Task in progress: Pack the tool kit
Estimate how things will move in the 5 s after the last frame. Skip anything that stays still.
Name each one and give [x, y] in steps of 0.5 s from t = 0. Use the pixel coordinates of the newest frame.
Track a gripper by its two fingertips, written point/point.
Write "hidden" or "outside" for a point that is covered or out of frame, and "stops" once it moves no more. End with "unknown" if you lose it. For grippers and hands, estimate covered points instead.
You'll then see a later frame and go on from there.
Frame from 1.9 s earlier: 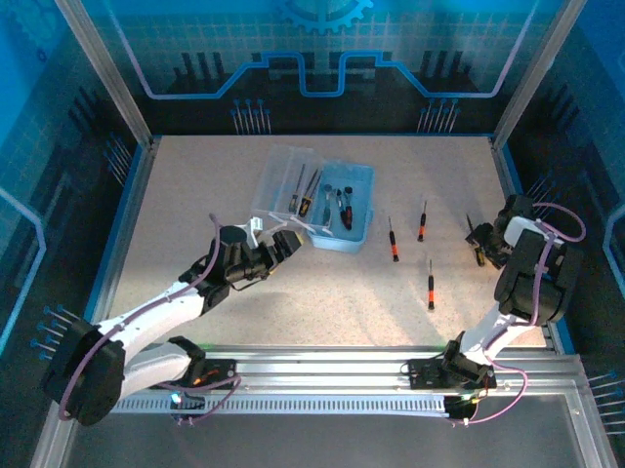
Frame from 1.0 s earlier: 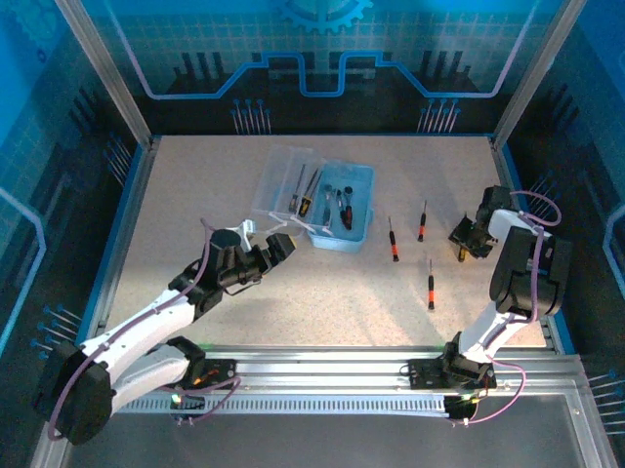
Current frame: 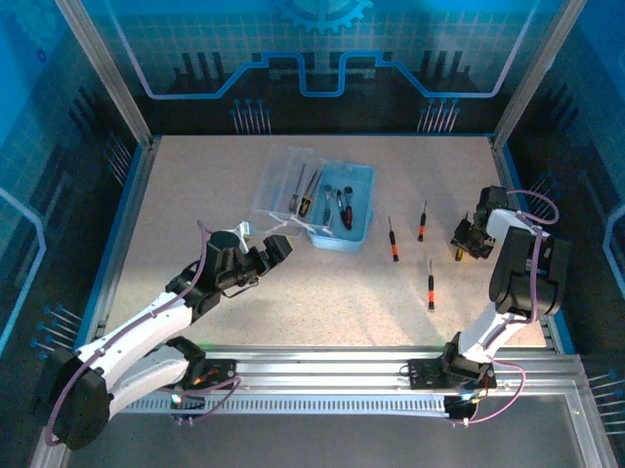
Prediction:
yellow and black screwdriver: [462, 240] [459, 238] [439, 224] [368, 200] [325, 192] [321, 195] [319, 200] stops
robot's left gripper: [271, 261]/[291, 245] [270, 261]/[290, 245] [261, 264]/[283, 247] [233, 259]/[252, 237] [230, 264]/[249, 242] stops
robot's right gripper: [457, 245]/[466, 250] [455, 246]/[459, 248] [435, 232]/[439, 234] [369, 209]/[373, 210] [322, 203]/[325, 203] [317, 206]/[321, 207] [315, 205]/[322, 206] [313, 195]/[321, 196] [315, 201]/[323, 201] [312, 206]/[318, 204] [317, 205]/[320, 204]

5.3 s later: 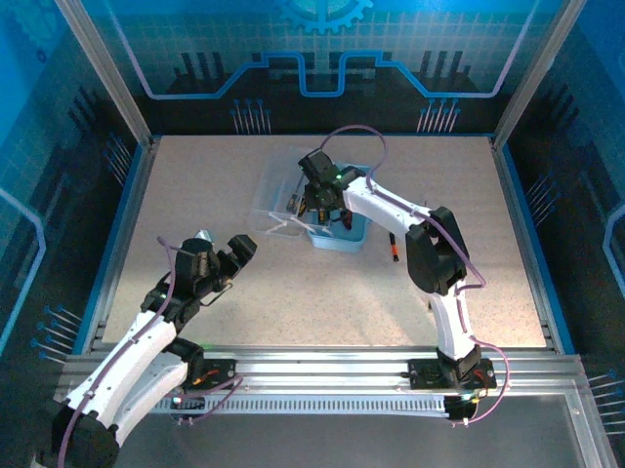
orange and black screwdriver: [393, 242] [393, 242] [393, 242] [393, 242] [393, 242] [394, 240] [394, 222] [350, 197] [307, 185] [294, 184] [292, 188]
robot's left gripper: [232, 265]/[252, 244] [233, 266]/[252, 244] [236, 267]/[256, 246] [236, 214]/[264, 198] [246, 195]/[277, 185] [259, 212]/[286, 203] [267, 226]/[293, 217] [257, 235]/[286, 225] [225, 264]/[253, 249] stops
robot's right gripper: [319, 201]/[322, 201] [318, 199]/[322, 200] [325, 191]/[332, 192] [398, 220]/[412, 222] [389, 251]/[403, 253] [395, 252]/[397, 252] [396, 236]/[397, 236] [348, 206]/[348, 206] [296, 193]/[296, 193] [289, 194]/[291, 195] [285, 192]/[291, 195]

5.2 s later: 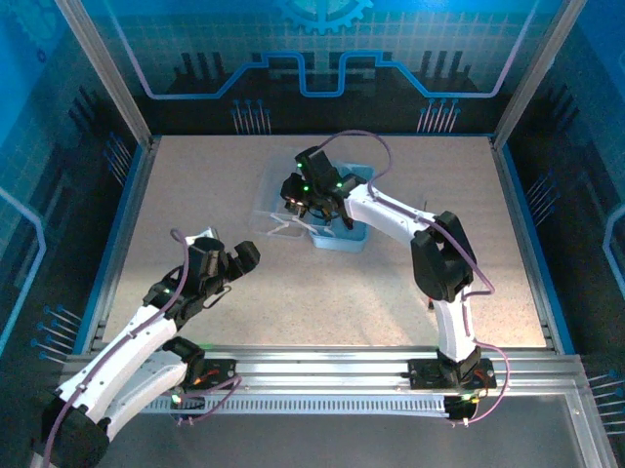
orange and black screwdriver: [431, 288] [431, 288] [431, 288] [431, 288] [431, 288] [427, 286] [424, 285] [423, 276] [408, 258] [355, 222] [306, 193]
robot's left gripper: [223, 265]/[251, 250] [229, 266]/[257, 250] [253, 256]/[278, 243] [287, 263]/[312, 257] [287, 261]/[312, 255] [285, 261]/[311, 256] [280, 258]/[307, 254] [277, 259]/[305, 255] [263, 255]/[291, 248] [228, 263]/[257, 246] [215, 270]/[243, 252]
robot's right gripper: [285, 192]/[291, 194] [300, 177]/[307, 178] [409, 236]/[420, 238] [431, 273]/[443, 277] [426, 277]/[437, 282] [425, 277]/[431, 280] [422, 278]/[428, 281] [423, 277]/[426, 278] [414, 256]/[418, 257] [350, 212]/[353, 212] [300, 181]/[302, 181]

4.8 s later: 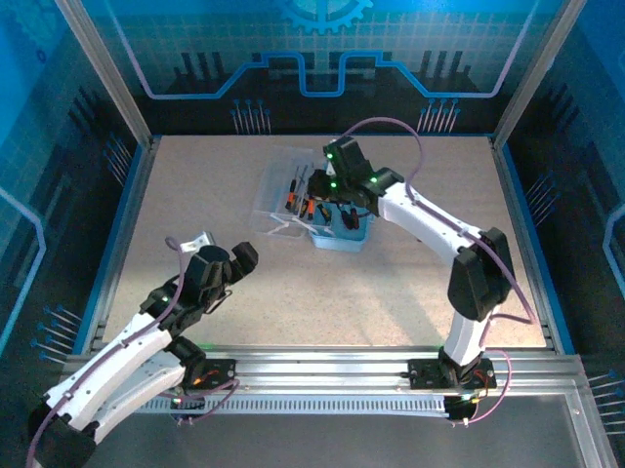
orange and black screwdriver: [311, 195] [298, 189] stops
orange and black screwdriver: [423, 223] [423, 223] [423, 223] [423, 223] [423, 223] [423, 223] [423, 223] [423, 223] [425, 224] [425, 221] [412, 208]
robot's left gripper: [220, 267]/[248, 250] [213, 271]/[241, 253] [213, 271]/[241, 254] [213, 272]/[242, 254] [225, 269]/[254, 252] [266, 267]/[292, 255] [300, 268]/[326, 263] [303, 263]/[329, 259] [299, 260]/[327, 257] [293, 257]/[322, 255] [275, 253]/[305, 248]
robot's right gripper: [312, 188]/[314, 189] [298, 182]/[300, 183] [300, 183]/[305, 185] [299, 183]/[307, 185] [333, 184]/[342, 185] [422, 223]/[436, 228] [424, 221]/[437, 226] [421, 221]/[429, 224] [425, 223]/[427, 224] [426, 221]/[428, 222] [417, 204]/[419, 205]

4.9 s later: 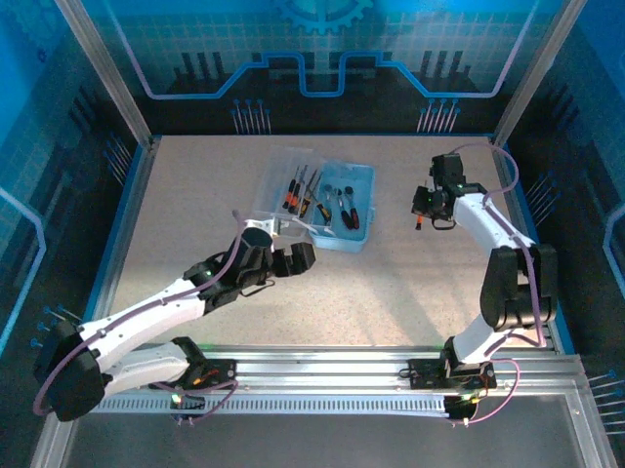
yellow and black screwdriver: [321, 206] [321, 206] [321, 206] [321, 206] [321, 206] [321, 206] [321, 206] [323, 206] [329, 208] [327, 217] [322, 226]
orange and black screwdriver: [290, 190] [290, 190] [290, 190] [290, 190] [290, 190] [289, 190] [289, 190] [290, 191] [296, 196] [294, 208] [289, 217]
orange and black screwdriver: [296, 193] [296, 193] [296, 193] [296, 193] [296, 193] [295, 193] [295, 193] [296, 194] [301, 198] [300, 209] [295, 218]
orange and black screwdriver: [422, 210] [370, 200] [325, 193] [299, 190] [300, 193] [300, 194] [300, 194] [301, 195] [307, 199] [305, 211] [300, 219]
blue toolbox with clear lid: [315, 199] [315, 199] [315, 199] [315, 199] [315, 199] [315, 199] [315, 199] [316, 199] [320, 201] [318, 211] [313, 219]
robot's left gripper: [281, 254]/[311, 251] [231, 251]/[261, 237] [217, 263]/[245, 246] [214, 266]/[242, 249] [214, 266]/[242, 249] [218, 255]/[248, 239] [242, 190]/[258, 184] [251, 193]/[262, 191] [264, 202]/[266, 202] [258, 227]/[263, 227] [219, 237]/[244, 230]
robot's right gripper: [421, 207]/[424, 208] [369, 196]/[372, 196] [307, 183]/[309, 183] [299, 188]/[302, 189] [298, 188]/[305, 190] [304, 185]/[312, 187] [371, 195]/[383, 197] [374, 220]/[385, 222] stops

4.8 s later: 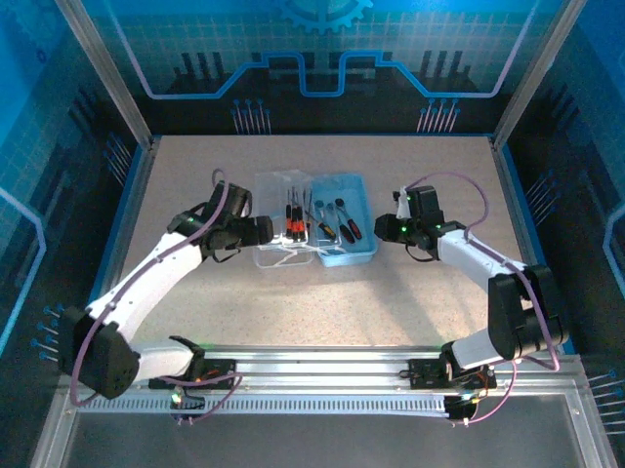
orange and black screwdriver: [289, 217] [289, 217] [289, 217] [289, 217] [286, 214] [291, 210] [302, 210] [314, 213] [324, 215] stops
orange and black screwdriver: [295, 218] [295, 218] [295, 218] [294, 218] [291, 216] [297, 212] [307, 212] [320, 214] [330, 216] stops
orange and black screwdriver: [300, 219] [300, 219] [300, 219] [299, 219] [297, 217] [302, 213] [312, 213] [326, 214] [336, 216] stops
robot's left gripper: [235, 234]/[265, 231] [221, 262]/[234, 255] [240, 265]/[251, 258] [247, 263]/[256, 257] [251, 254]/[253, 253] [244, 244]/[245, 243] [252, 228]/[253, 228] [300, 214]/[311, 213] [320, 220]/[335, 219] [314, 220]/[333, 220] [283, 200]/[320, 201]
robot's right gripper: [377, 226]/[382, 227] [386, 226]/[397, 228] [385, 238]/[391, 240] [380, 237]/[388, 239] [374, 238]/[381, 240] [366, 242]/[372, 243] [360, 243]/[366, 244] [352, 245]/[357, 246] [351, 244]/[356, 245] [352, 240]/[357, 241] [357, 237]/[368, 240]

